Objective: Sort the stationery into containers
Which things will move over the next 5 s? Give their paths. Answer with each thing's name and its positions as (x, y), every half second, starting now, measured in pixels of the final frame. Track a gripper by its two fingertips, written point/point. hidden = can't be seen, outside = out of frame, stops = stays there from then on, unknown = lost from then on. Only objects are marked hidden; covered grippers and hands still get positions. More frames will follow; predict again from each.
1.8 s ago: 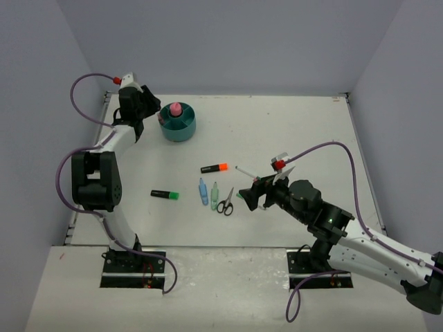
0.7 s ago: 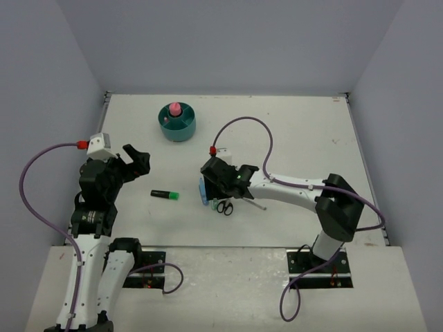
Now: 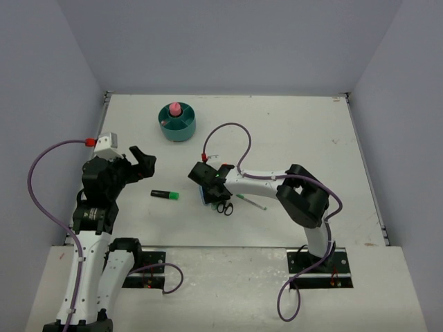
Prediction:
green translucent highlighter: (215, 196) (215, 196) hidden (219, 183) (219, 184) (216, 181) (214, 175) (213, 176) (211, 178) stops
robot's left gripper: (131, 162)/(154, 157) (133, 162)/(156, 158) (184, 161)/(197, 164) (212, 163)/(218, 167) (222, 167)/(222, 167) (216, 162)/(217, 162) (214, 150)/(214, 150) (215, 161)/(215, 161) (213, 167)/(213, 167) (213, 170)/(213, 170) (206, 155)/(215, 163)
robot's right gripper: (212, 199)/(222, 197) (214, 197)/(219, 196) (219, 180)/(225, 178) (218, 191)/(223, 188) (219, 187)/(224, 184) (214, 186)/(220, 183) (211, 205)/(232, 193) (212, 189)/(219, 186) (205, 185)/(208, 185) (202, 184)/(204, 183) (206, 187)/(207, 187)

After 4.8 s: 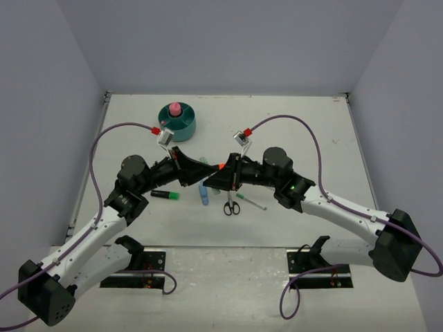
green translucent highlighter: (210, 176) (208, 182) (216, 183) (217, 183) (216, 182) (214, 180) (214, 180) (211, 179) (215, 190) (214, 194) (214, 196)
robot's left gripper: (213, 166)/(214, 168) (198, 145)/(212, 154) (210, 165)/(215, 175) (217, 172)/(217, 173) (214, 171)/(214, 171) (216, 170)/(216, 171) (216, 169)/(216, 170) (213, 162)/(213, 163) (214, 168)/(215, 169) (218, 179)/(218, 179) (218, 179)/(218, 180)
robot's right gripper: (204, 183)/(205, 182) (208, 191)/(209, 190) (217, 193)/(217, 191) (214, 190)/(215, 189) (213, 190)/(213, 188) (211, 188)/(212, 187) (210, 188)/(211, 186) (200, 178)/(200, 176) (199, 185)/(202, 180) (213, 184)/(219, 174) (226, 219)/(227, 206)

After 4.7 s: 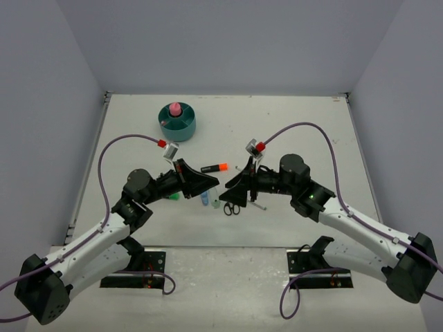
green translucent highlighter: (214, 196) (214, 196) (214, 195) (212, 194) (211, 192) (210, 189) (209, 187) (208, 184) (211, 183) (181, 143) (161, 117)
robot's left gripper: (218, 179)/(218, 180) (218, 180)/(218, 180) (218, 179)/(218, 179) (215, 177)/(216, 178) (214, 176)/(215, 177) (212, 172)/(212, 173) (214, 176)/(215, 177) (212, 174)/(212, 175) (214, 169)/(214, 169) (183, 130)/(185, 130) (142, 102)/(144, 101)
robot's right gripper: (219, 197)/(225, 186) (222, 219)/(223, 206) (211, 214)/(210, 207) (208, 211)/(208, 209) (209, 207)/(209, 205) (206, 201)/(206, 199) (205, 194)/(206, 192) (204, 191)/(205, 189) (205, 188)/(206, 180) (223, 178)/(240, 170) (241, 177)/(261, 173)

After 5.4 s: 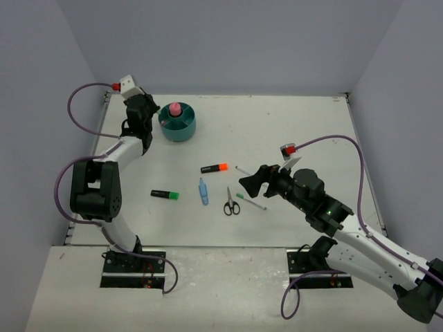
green translucent highlighter: (156, 109) (161, 115) (164, 120) stops
blue translucent highlighter: (204, 192) (204, 192) (204, 192) (204, 192) (204, 192) (207, 193) (210, 190) (209, 180) (208, 180) hidden (200, 179)
robot's left gripper: (148, 96)/(149, 96) (153, 100)/(154, 100) (148, 109)/(162, 102) (123, 130)/(138, 112) (126, 166)/(147, 154) (133, 169)/(156, 161) (169, 173)/(183, 170) (197, 173)/(204, 174) (199, 172)/(204, 171) (202, 170)/(202, 170) (198, 171)/(198, 171)
robot's right gripper: (240, 180)/(259, 174) (234, 186)/(251, 179) (228, 191)/(243, 181) (197, 189)/(220, 184) (199, 195)/(215, 191) (205, 195)/(209, 194) (213, 192)/(217, 191) (212, 191)/(217, 189) (206, 190)/(211, 188) (204, 190)/(208, 188) (196, 201)/(208, 195)

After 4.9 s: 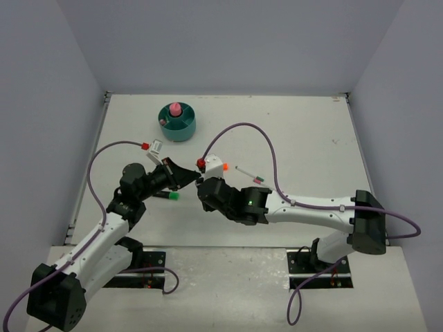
blue translucent highlighter: (201, 183) (198, 173) (198, 177) (200, 178) (201, 183) (204, 187) (205, 193) (204, 195) (199, 187) (191, 177) (201, 180)
robot's left gripper: (198, 172)/(198, 172) (197, 162)/(197, 162) (199, 169)/(199, 169) (200, 174)/(200, 174) (196, 170)/(201, 172) (184, 154)/(196, 161) (201, 173)/(200, 178) (200, 175)/(199, 177) (199, 172)/(199, 174) (195, 160)/(196, 161) (204, 172)/(205, 173)
robot's right gripper: (201, 196)/(205, 194) (197, 209)/(210, 202) (195, 190)/(203, 188) (193, 187)/(195, 187) (193, 192)/(195, 192) (201, 200)/(202, 198) (203, 207)/(203, 205) (202, 207)/(203, 205) (194, 195)/(195, 194) (183, 183)/(184, 182) (199, 195)/(200, 193)

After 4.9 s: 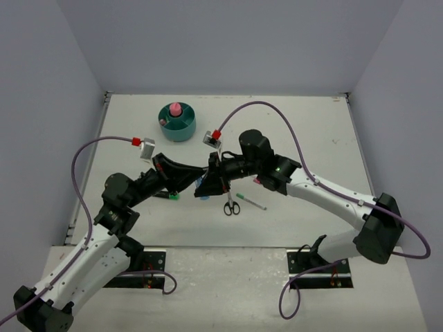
blue translucent highlighter: (202, 183) (193, 162) (185, 141) (165, 119) (156, 100) (163, 113) (163, 117) stops
robot's left gripper: (201, 168)/(202, 169) (209, 181)/(209, 182) (204, 159)/(205, 160) (159, 110)/(162, 109) (148, 89)/(150, 88) (156, 99)/(158, 99) (151, 108)/(165, 102) (124, 109)/(146, 98) (134, 161)/(157, 156) (140, 161)/(163, 159) (144, 161)/(167, 161)
robot's right gripper: (195, 192)/(195, 191) (210, 202)/(210, 194) (210, 199)/(215, 178) (235, 185)/(254, 170) (240, 189)/(259, 174) (239, 190)/(257, 175) (237, 191)/(256, 176) (234, 190)/(255, 180) (232, 185)/(253, 179) (246, 201)/(260, 194) (251, 203)/(253, 201)

